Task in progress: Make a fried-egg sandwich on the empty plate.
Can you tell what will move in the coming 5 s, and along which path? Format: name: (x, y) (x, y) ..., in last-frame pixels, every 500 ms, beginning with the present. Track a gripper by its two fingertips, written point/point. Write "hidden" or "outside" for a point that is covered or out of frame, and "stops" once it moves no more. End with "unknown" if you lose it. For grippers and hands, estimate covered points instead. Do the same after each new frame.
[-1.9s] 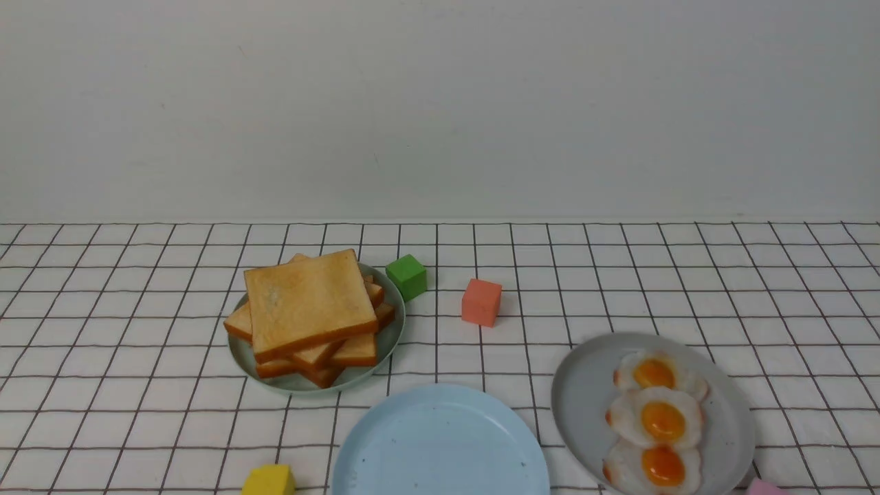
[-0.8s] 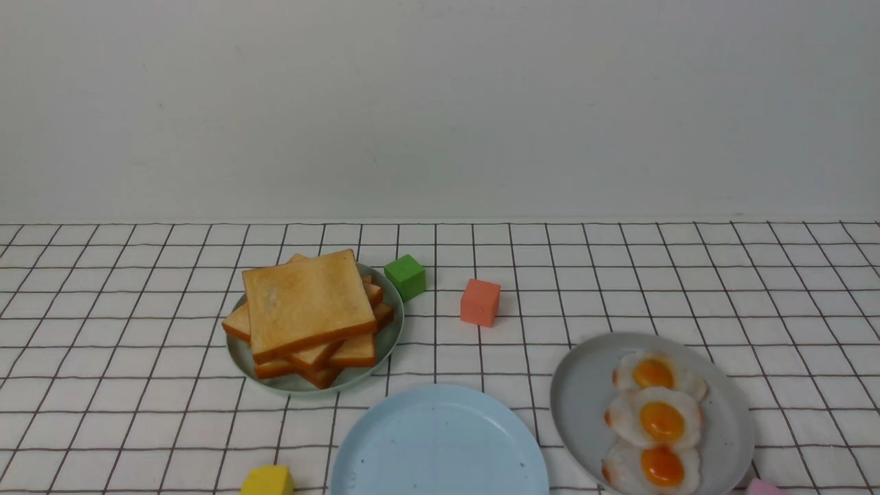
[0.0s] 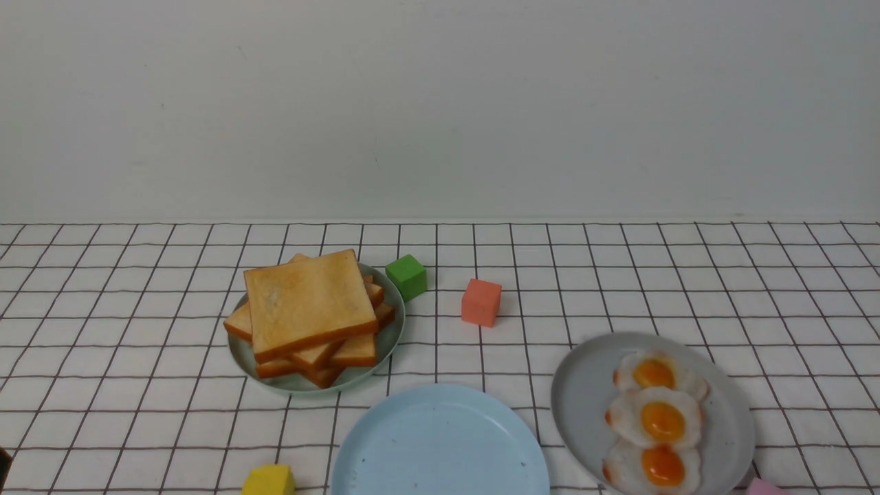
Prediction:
toast slice: (309, 302) (309, 302) (309, 302) (309, 302) (309, 302) (310, 300) (312, 293) (329, 260) (405, 379) (444, 448) (443, 450)
robot's left gripper: outside outside outside (112, 277)/(143, 264) (186, 267)/(214, 250) (247, 293)/(272, 273) (266, 279)/(271, 275) (255, 188)/(259, 185) (396, 369)/(401, 368) (391, 392)/(416, 392) (313, 300)/(366, 313)
robot's right gripper: outside outside outside (769, 363)/(797, 363) (680, 361)/(697, 349) (677, 358)/(693, 345) (677, 367)/(693, 355) (679, 385)/(694, 372) (685, 430)/(697, 414) (704, 416)/(723, 407) (740, 390)/(785, 397)

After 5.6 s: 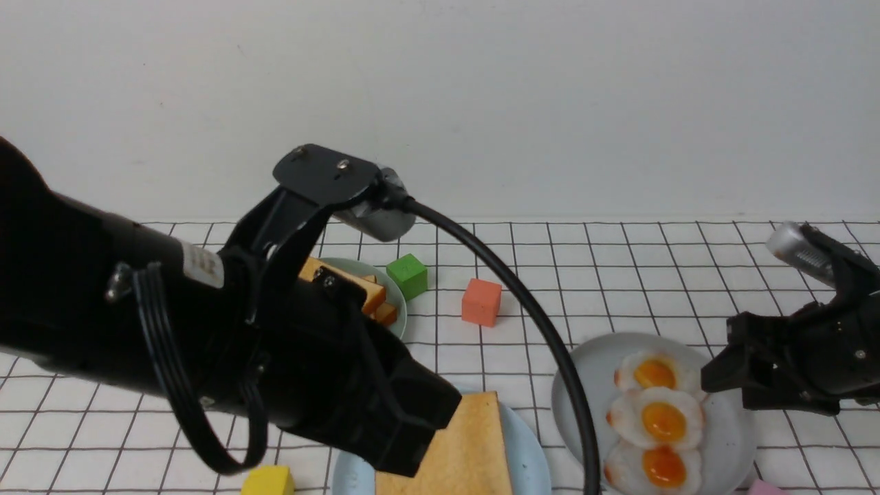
toast slice: (307, 309) (307, 309) (307, 309) (307, 309) (307, 309) (307, 309) (306, 306) (306, 303) (305, 300) (346, 322) (427, 392)
fried egg: (656, 419) (656, 419) (651, 416) (591, 372) (454, 449) (447, 458) stops
grey plate with fried eggs: (653, 417) (653, 417) (653, 417) (675, 419) stops
robot's left gripper: (448, 408)/(448, 408) (453, 411)/(453, 411) (452, 415)/(452, 415) (406, 365)/(406, 365) (276, 394)/(276, 394) (288, 375)/(288, 375) (236, 325)/(239, 324) (208, 318)/(246, 296) (239, 323)/(250, 317) (252, 286)/(253, 285) (359, 427)/(360, 426)
robot's right gripper: (701, 382)/(739, 397) (675, 390)/(710, 407) (681, 401)/(690, 408) (637, 345)/(642, 350) (469, 417)/(480, 421) (495, 347)/(541, 341) (651, 329)/(699, 299) (634, 407)/(678, 363) stops

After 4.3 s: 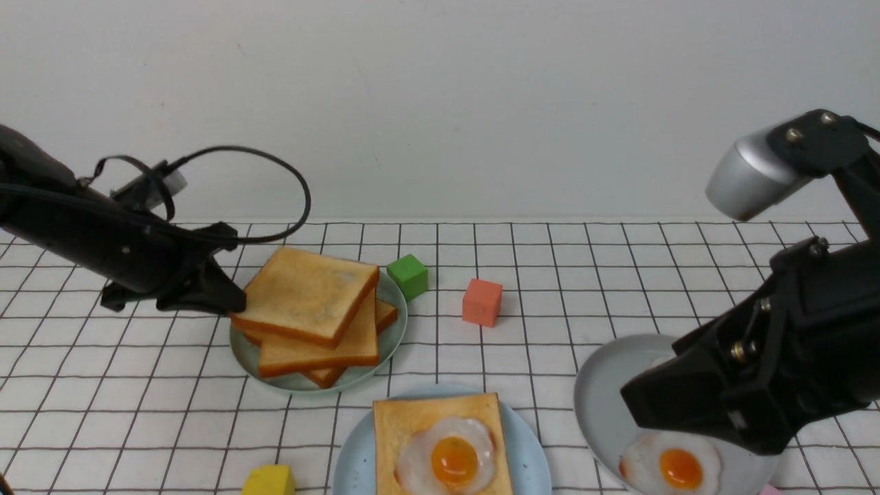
toast slice: (307, 296) (424, 375) (433, 426) stops
robot's left gripper: (241, 304)/(242, 303) (343, 393)/(344, 393) (358, 446)/(363, 443) (344, 459)/(401, 433) (271, 414)/(321, 407) outside outside outside outside outside outside
robot's right gripper: (635, 404)/(678, 361) (636, 405)/(679, 362) (636, 406)/(679, 363) (653, 393)/(674, 374) (805, 333)/(805, 332) outside outside outside outside outside outside

